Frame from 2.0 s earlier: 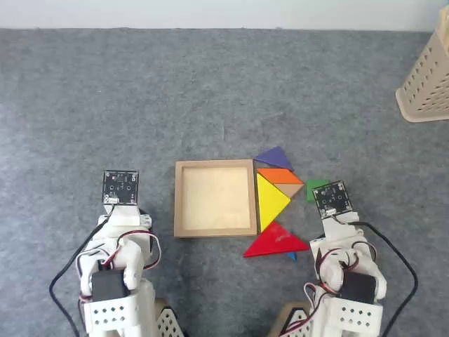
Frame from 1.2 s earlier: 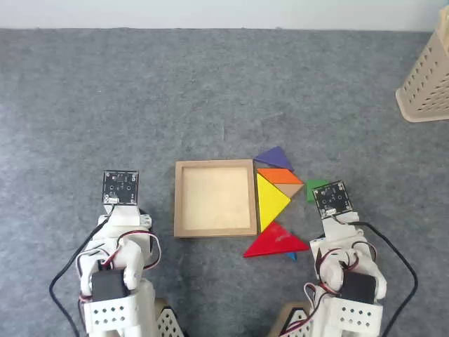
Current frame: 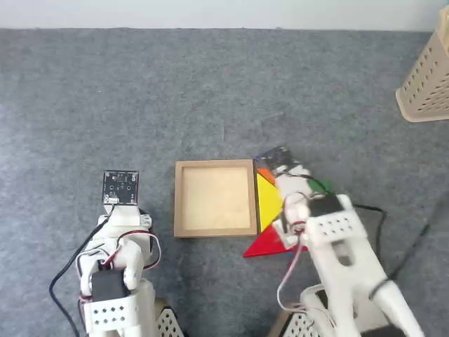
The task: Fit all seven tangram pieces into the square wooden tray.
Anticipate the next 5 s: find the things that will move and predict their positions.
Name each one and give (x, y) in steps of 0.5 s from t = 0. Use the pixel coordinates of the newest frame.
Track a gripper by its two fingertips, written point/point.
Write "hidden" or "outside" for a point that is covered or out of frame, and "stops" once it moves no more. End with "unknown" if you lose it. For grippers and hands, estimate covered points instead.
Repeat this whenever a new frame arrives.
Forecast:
red large triangle: (276, 242) (276, 242) hidden hidden hidden (303, 214) (308, 211) (313, 208) (315, 205) (315, 204) (329, 194)
blue small triangle: (290, 251) hidden hidden hidden hidden (317, 237) stops
right gripper: (288, 220)/(294, 218) (267, 227)/(274, 224) (258, 251)/(263, 246) (293, 230)/(299, 225) (292, 214)/(298, 212) (293, 201)/(299, 200) (297, 197)/(303, 196) (301, 193)/(308, 192) (311, 186)/(317, 185) (307, 185)/(315, 185) (315, 186)/(330, 188)

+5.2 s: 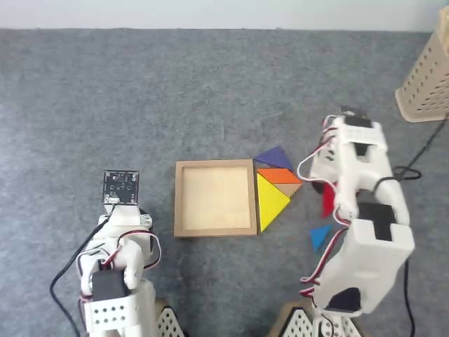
red large triangle: (336, 190) (340, 185) (341, 179) (337, 176) (333, 174) (331, 173) (292, 172) (228, 175) (213, 187) (212, 193) (214, 193)
green square: hidden hidden (328, 159) hidden hidden (311, 157) stops
right gripper: (319, 187)/(338, 189) (328, 176)/(346, 175) (323, 165)/(347, 164) (317, 171)/(340, 172) (320, 173)/(337, 175) (324, 173)/(335, 174) (287, 173)/(296, 173) (224, 175)/(232, 173) (208, 184)/(217, 182) (208, 182)/(221, 179) (223, 180)/(234, 177)

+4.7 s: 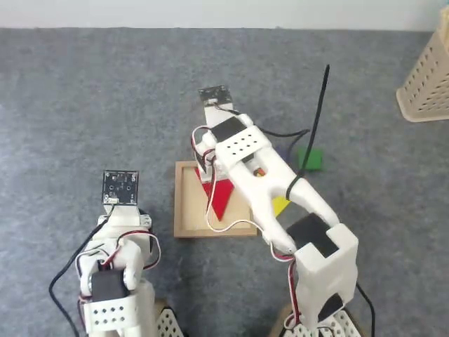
red large triangle: (216, 192) (213, 194) (198, 200) (186, 206) stops
yellow large triangle: (270, 201) (270, 201) (270, 201) (270, 201) (270, 201) (270, 201) (270, 201) (270, 201) (277, 201) (281, 201) (287, 205)
right gripper: (212, 177)/(228, 174) (230, 183)/(238, 179) (212, 191)/(218, 186) (196, 196)/(201, 191) (236, 176)/(242, 173) (293, 154)/(301, 152) (267, 182)/(283, 177) (257, 198)/(276, 191) (264, 200)/(282, 194) (271, 198)/(288, 193) (276, 200)/(292, 195)

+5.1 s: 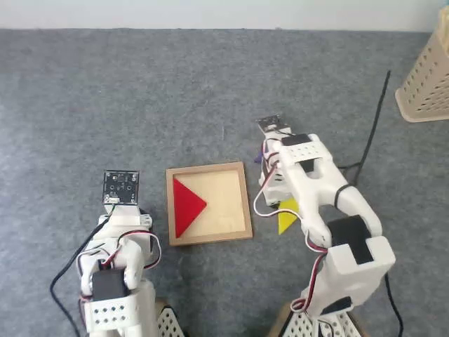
yellow large triangle: (288, 206) (292, 209) (291, 214) (287, 217) (285, 218) (284, 219) (288, 215) (291, 212) (291, 212) (291, 209) (290, 206)
right gripper: (277, 201)/(293, 195) (282, 206)/(297, 202) (285, 207)/(299, 203) (281, 208)/(296, 205) (274, 211)/(289, 211) (269, 213)/(286, 213) (277, 208)/(293, 206) (280, 202)/(296, 197) (282, 202)/(303, 198) (280, 214)/(305, 212) (279, 201)/(305, 200)

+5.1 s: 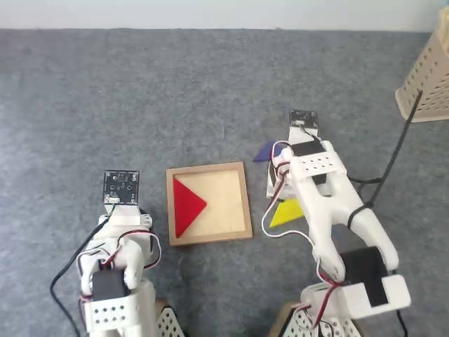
yellow large triangle: (290, 205) (288, 206) (287, 204) (288, 199) (228, 171) (216, 168) (214, 172) (211, 176) (207, 184) stops
right gripper: (279, 197)/(304, 197) (280, 202)/(298, 202) (282, 202)/(293, 202) (283, 196)/(293, 194) (228, 176)/(234, 168) (215, 173)/(215, 164) (214, 176)/(213, 168) (214, 182)/(213, 171) (217, 194)/(217, 175) (218, 193)/(218, 173) (234, 181)/(239, 164)

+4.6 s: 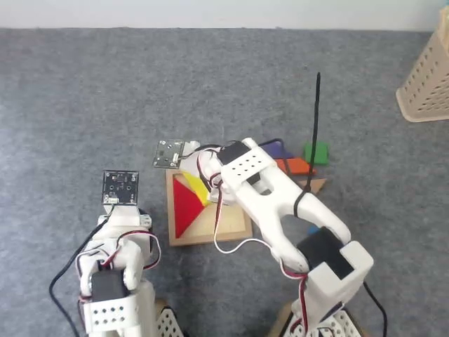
orange parallelogram: (293, 166) hidden hidden hidden (293, 166) (291, 169) (282, 172) (254, 177) (242, 184) (237, 191) (232, 197)
right gripper: (218, 192)/(218, 173) (238, 178)/(244, 162) (256, 168)/(267, 154) (270, 173)/(280, 155) (284, 177)/(292, 157) (288, 177)/(296, 161) (276, 176)/(289, 167) (248, 180)/(261, 172) (234, 185)/(249, 180) (228, 193)/(244, 188) (223, 189)/(242, 183)

